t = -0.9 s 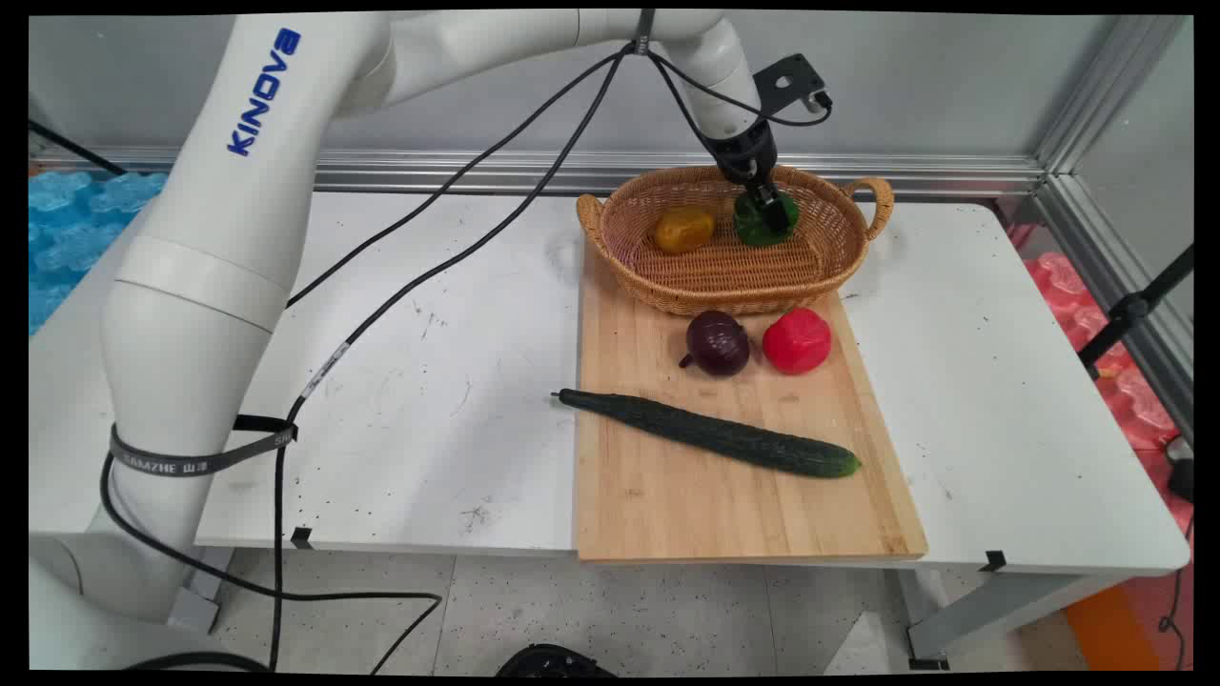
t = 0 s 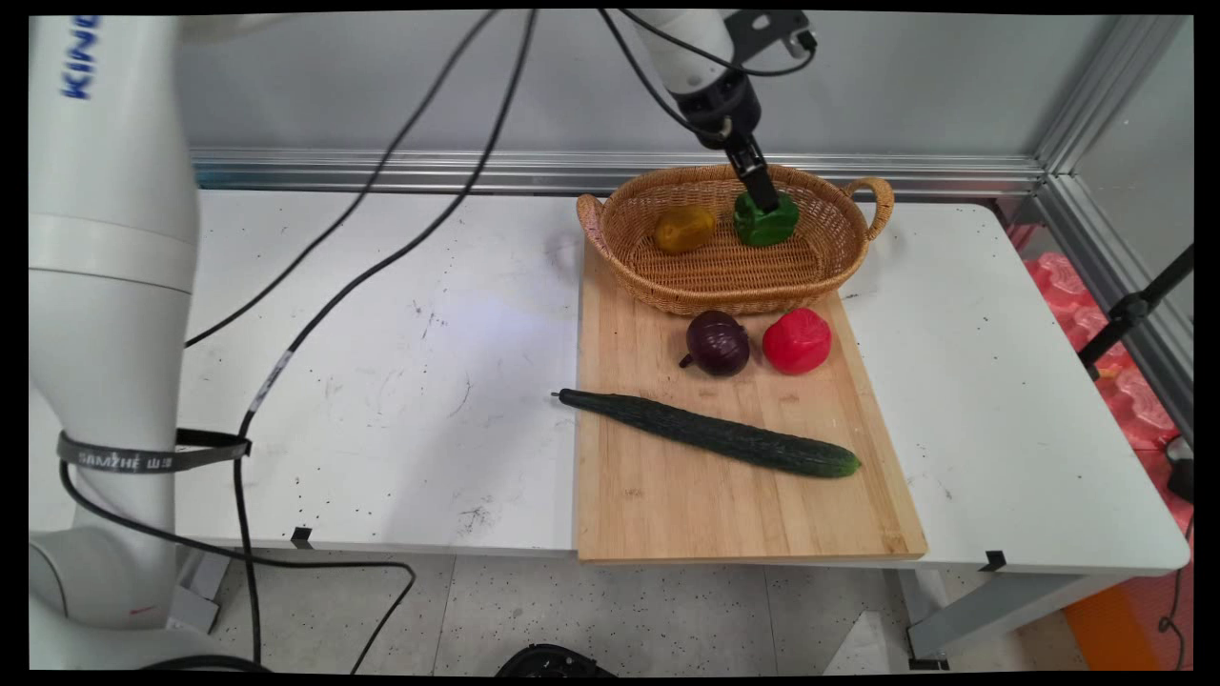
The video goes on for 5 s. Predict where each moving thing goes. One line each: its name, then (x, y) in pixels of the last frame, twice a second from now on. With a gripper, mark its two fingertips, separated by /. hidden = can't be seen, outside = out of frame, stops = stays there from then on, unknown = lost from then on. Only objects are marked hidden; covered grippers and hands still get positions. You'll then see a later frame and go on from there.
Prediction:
long dark green cucumber: (713, 434) (713, 434) (713, 434) (713, 434) (713, 434) (713, 434) (713, 434) (713, 436) (718, 424) (727, 369) (736, 283)
black robot gripper: (768, 210)/(759, 168) (715, 238)/(712, 185) (661, 267)/(665, 202) (645, 321)/(657, 255) (628, 375)/(649, 308) (635, 415)/(657, 350) (657, 445)/(676, 383) (672, 455)/(684, 409) (677, 435)/(684, 402) (685, 382)/(691, 349) (700, 302)/(703, 269)

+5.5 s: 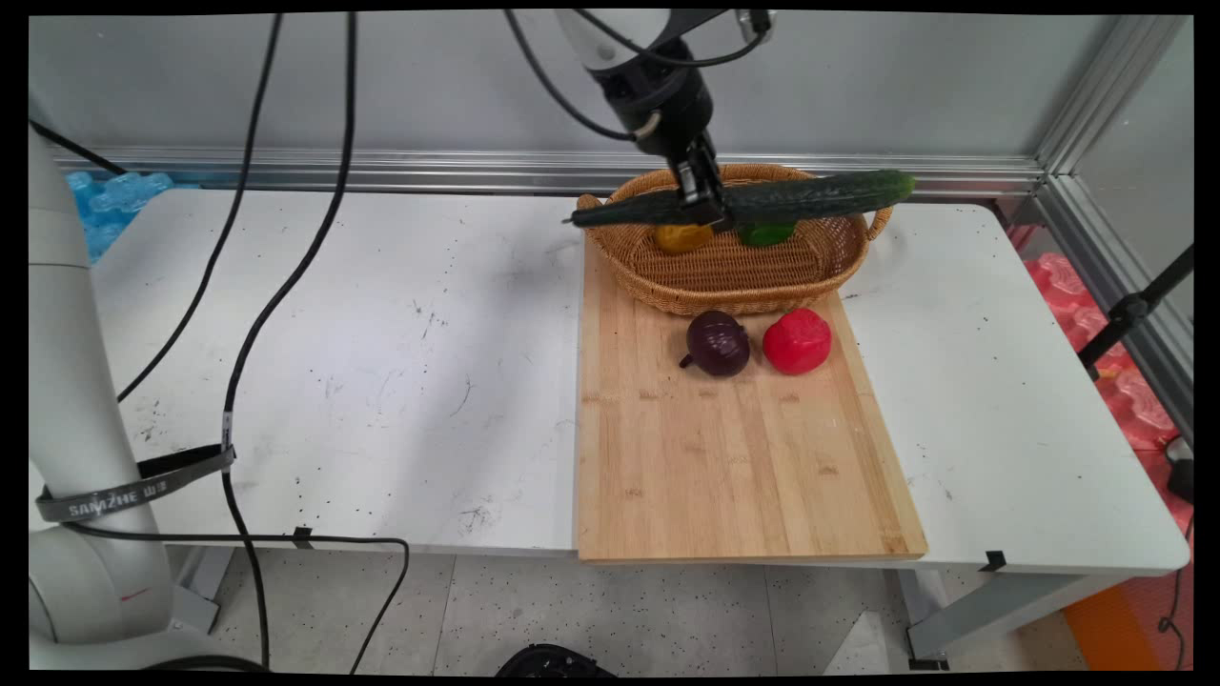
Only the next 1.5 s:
long dark green cucumber: (745, 202) (768, 210) (782, 223) (782, 241)
black robot gripper: (713, 227)/(713, 194) (740, 234)/(739, 202) (756, 246)/(754, 214) (755, 264)/(752, 233)

